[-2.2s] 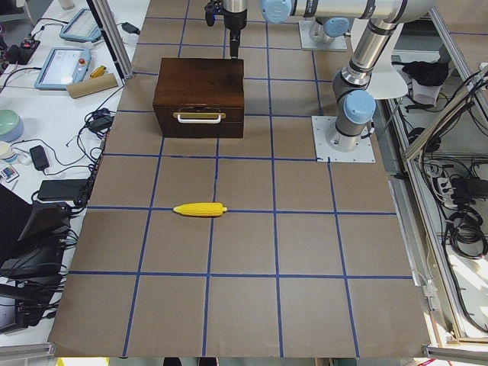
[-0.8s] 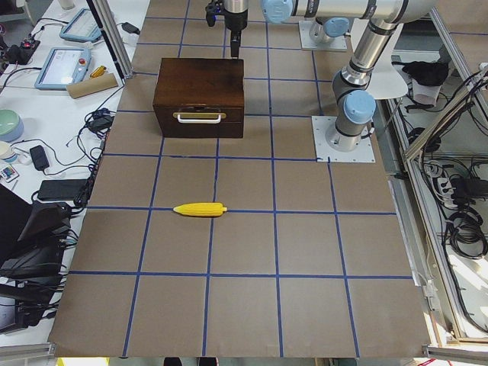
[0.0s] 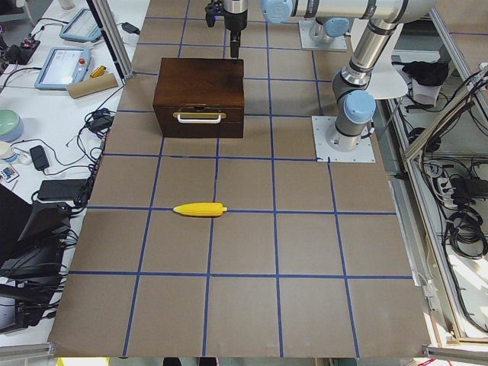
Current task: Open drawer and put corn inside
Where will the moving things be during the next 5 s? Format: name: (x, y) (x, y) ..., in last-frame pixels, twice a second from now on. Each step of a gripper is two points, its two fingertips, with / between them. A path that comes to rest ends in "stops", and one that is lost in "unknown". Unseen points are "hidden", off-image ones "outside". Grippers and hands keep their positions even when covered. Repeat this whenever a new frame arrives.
robot's left gripper: (235, 64)/(237, 48) (232, 71)/(233, 55) (229, 100)/(228, 81) (221, 134)/(222, 114) (213, 156)/(214, 136) (207, 155)/(207, 135) (200, 142)/(201, 121) (199, 137)/(201, 116) (198, 138)/(200, 118) (198, 141)/(200, 120) (199, 144)/(200, 123)

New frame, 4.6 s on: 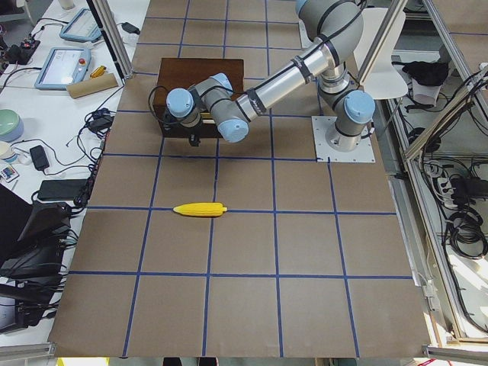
wooden drawer with white handle: (200, 106) (200, 108) (199, 115) (198, 123) (198, 127) (198, 129) stops
robot's left gripper: (198, 141)/(200, 121) (199, 145)/(200, 124) (200, 155)/(200, 134) (202, 165)/(201, 144) (201, 170)/(200, 149) (201, 173)/(200, 151) (199, 176)/(199, 153) (196, 191)/(198, 169) (194, 200)/(199, 179) (199, 214)/(204, 193) (203, 220)/(207, 199)

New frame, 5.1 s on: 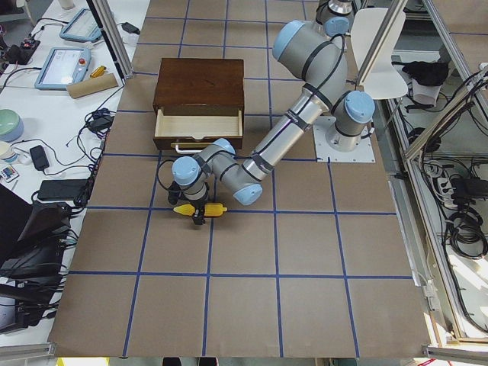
yellow corn cob: (201, 210) (201, 210) (201, 210) (200, 208) (197, 197) (191, 154) (189, 132) (192, 121) (194, 111) (200, 129) (201, 132)
robot's left gripper: (203, 220)/(207, 200) (202, 221)/(206, 201) (203, 216)/(205, 207) (203, 216)/(205, 207) (200, 201)/(201, 199) (196, 163)/(196, 162) (196, 133)/(196, 132) (199, 120)/(200, 118) (199, 122)/(200, 117) (198, 126)/(200, 108) (199, 119)/(201, 101)

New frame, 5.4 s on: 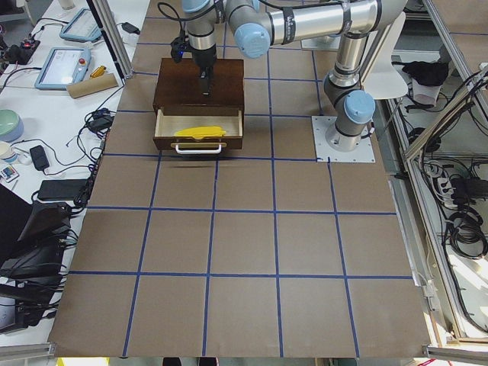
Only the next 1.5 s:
robot's left gripper: (207, 97)/(211, 80) (216, 71)/(218, 55) (221, 59)/(224, 44) (223, 57)/(226, 42)

